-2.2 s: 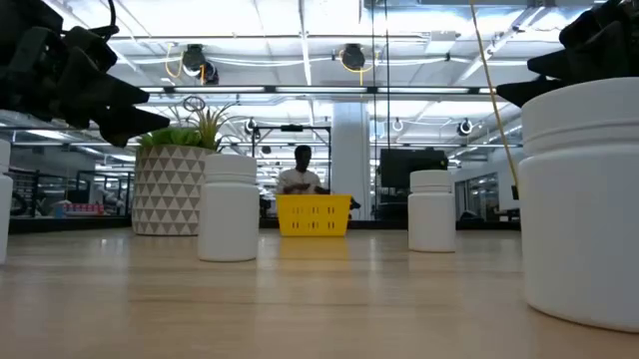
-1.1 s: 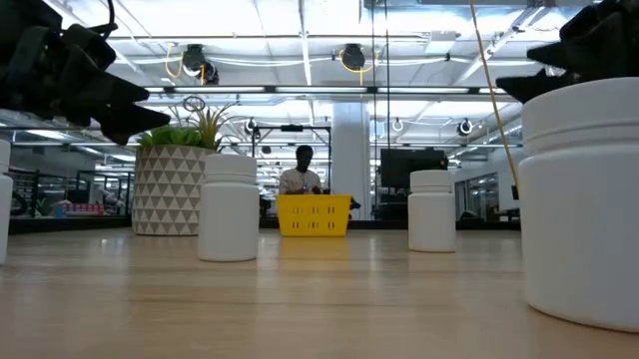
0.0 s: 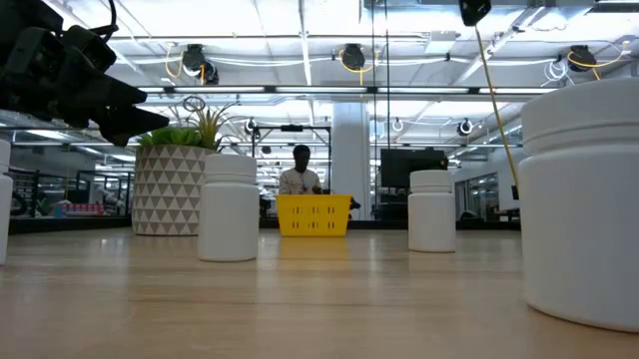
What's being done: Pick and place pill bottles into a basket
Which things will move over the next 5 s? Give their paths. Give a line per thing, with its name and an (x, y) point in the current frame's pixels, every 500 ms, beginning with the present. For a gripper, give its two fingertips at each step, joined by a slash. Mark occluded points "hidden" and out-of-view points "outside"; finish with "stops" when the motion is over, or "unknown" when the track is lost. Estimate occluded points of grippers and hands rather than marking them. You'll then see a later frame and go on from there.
white pill bottle: (431, 211) (431, 211) (431, 211) (431, 211) (431, 211) (431, 211) (431, 211) (431, 211) (432, 209) (373, 140) (351, 146)
robot's left gripper: (169, 122)/(146, 97) (169, 124)/(146, 99) (166, 132)/(143, 109) stops
robot's right gripper: outside (421, 20)/(404, 56) (435, 63)/(419, 91) (422, 65)/(403, 87) (426, 96)/(407, 114) (434, 127)/(413, 143) (440, 146)/(420, 160) (438, 173)/(418, 183) (430, 168)/(419, 174) (374, 112)/(368, 118) (354, 126)/(353, 128)

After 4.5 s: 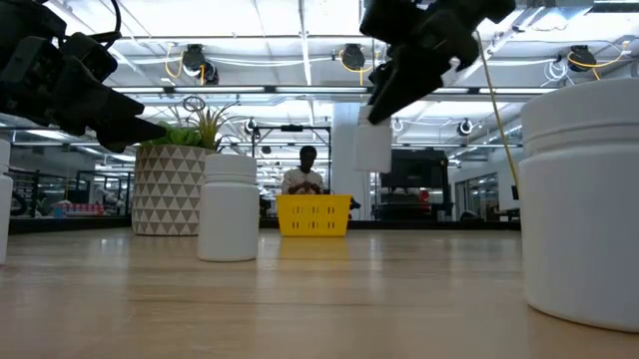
white pill bottle: (373, 140) (351, 146) (337, 161) (329, 188) (324, 187) (332, 196) (338, 206) stops
robot's right gripper: (374, 112)/(368, 118) (354, 126)/(353, 128) (336, 145)/(335, 147) (329, 167)/(328, 168) (326, 169)/(324, 171) (333, 174)/(331, 176) (340, 191)/(339, 192) (338, 186)/(335, 188) (361, 132)/(354, 142) (408, 39)/(394, 76) outside

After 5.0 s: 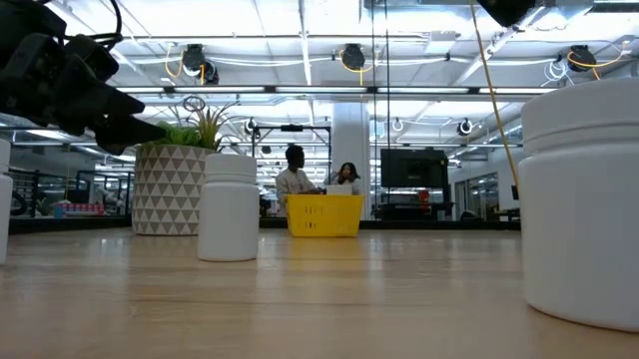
white pill bottle: (599, 205) (599, 205) (599, 205) (599, 205) (599, 205) (599, 205) (599, 205) (602, 204) (607, 205) (617, 204) (566, 201)
robot's right gripper: outside outside/(485, 31) outside/(487, 19) outside/(498, 66) outside/(534, 15) outside/(513, 71) (620, 23)/(528, 99) outside/(541, 147) (603, 32)/(531, 89) outside/(546, 114) (588, 75)/(531, 111)

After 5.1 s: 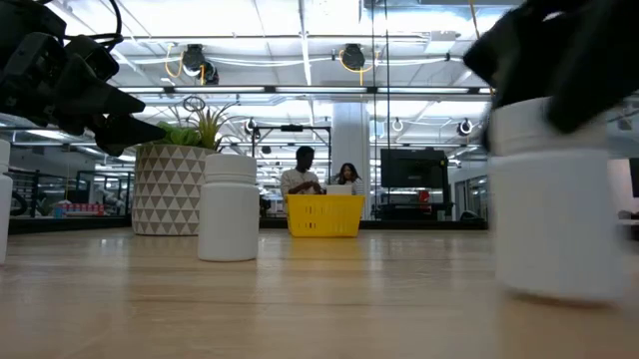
white pill bottle: (552, 200) (373, 90) (343, 116) (339, 130) (337, 158) (333, 179) (332, 193) (333, 203) (333, 209) stops
robot's right gripper: (548, 90)/(506, 119) (374, 47)/(368, 62) (337, 93)/(339, 99) (338, 106)/(340, 110) (336, 136)/(337, 139) (332, 158)/(333, 160) (331, 172)/(332, 174) (332, 183)/(333, 185) (332, 182)/(332, 184) (325, 158)/(326, 159) (313, 66)/(309, 80)

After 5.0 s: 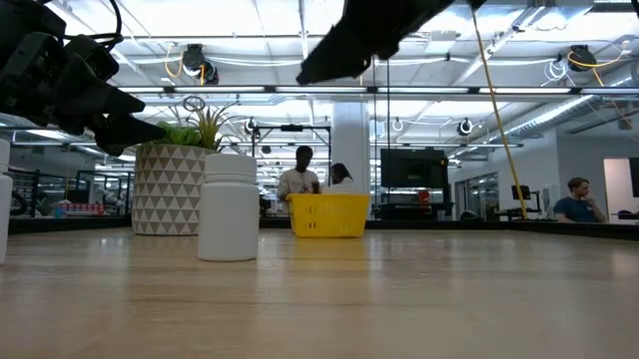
robot's left gripper: (165, 135)/(144, 107) (165, 135)/(144, 107) (168, 126)/(147, 94) (168, 126)/(147, 95) (168, 126)/(147, 95) (166, 130)/(146, 100) (168, 127)/(146, 100) (168, 128)/(148, 101) (168, 129)/(147, 101) (165, 132)/(142, 102) (161, 87)/(125, 50)
robot's right gripper: (313, 66)/(309, 80) (346, 48)/(337, 65) outside outside/(462, 18) (523, 34)/(501, 54) (534, 79)/(513, 94) (534, 79)/(515, 100) (540, 26)/(517, 51) (548, 32)/(526, 55) (546, 40)/(525, 62) (545, 52)/(524, 74)

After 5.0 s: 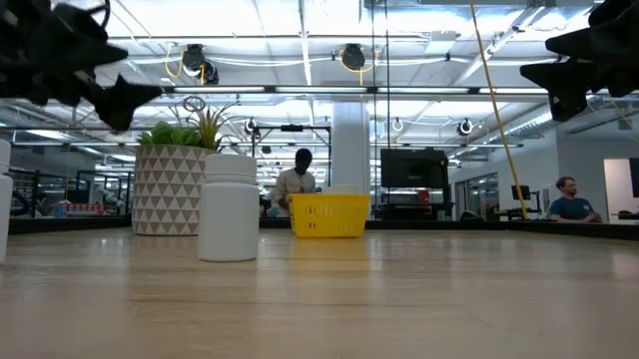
robot's left gripper: (161, 87)/(125, 50) (198, 34)/(178, 4) (223, 38)/(219, 20) (226, 68)/(228, 62) (241, 96)/(246, 95) (250, 138)/(253, 135) (240, 151)/(242, 145) (252, 159)/(255, 154) (239, 190)/(242, 186) (253, 189)/(258, 186) (253, 189)/(258, 186)

